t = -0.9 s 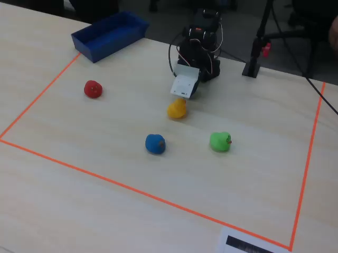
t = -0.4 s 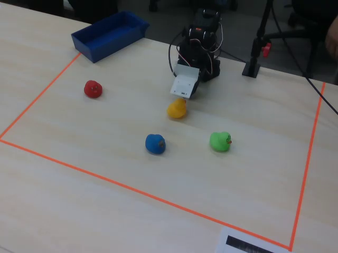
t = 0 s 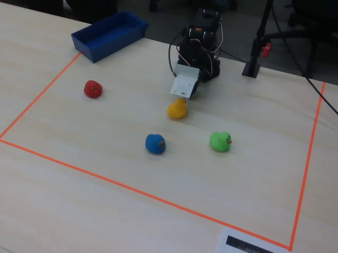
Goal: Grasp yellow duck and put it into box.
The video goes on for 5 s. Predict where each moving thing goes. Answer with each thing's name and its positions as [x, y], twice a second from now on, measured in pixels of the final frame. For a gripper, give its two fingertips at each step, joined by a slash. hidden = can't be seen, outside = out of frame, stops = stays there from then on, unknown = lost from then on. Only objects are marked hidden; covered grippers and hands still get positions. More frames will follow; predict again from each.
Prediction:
yellow rubber duck: [177, 109] [177, 109] [177, 109] [177, 109] [177, 109] [177, 109] [177, 109] [177, 109] [177, 109] [174, 108] [160, 98]
gripper: [186, 98]/[186, 98] [186, 98]/[186, 98] [186, 98]/[186, 98] [186, 98]/[186, 98] [187, 99]/[187, 99] [181, 92]/[184, 93] [176, 87]/[194, 94] [172, 99]/[192, 106] [172, 105]/[191, 112] [167, 112]/[178, 116] [160, 108]/[162, 109]

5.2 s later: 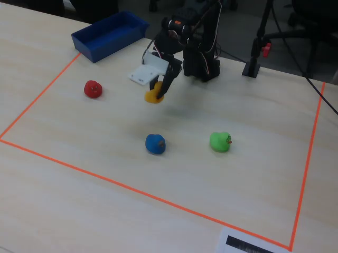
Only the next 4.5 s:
yellow rubber duck: [155, 93] [118, 41] [109, 31] [101, 22] [97, 34] [96, 40] stops
gripper: [152, 98]/[154, 99] [115, 42]/[115, 43] [112, 9]/[111, 10] [100, 24]/[98, 25] [96, 28]/[90, 31] [90, 25]/[87, 25] [116, 42]/[116, 42] [182, 90]/[182, 90] [188, 99]/[188, 99] [186, 99]/[186, 99]

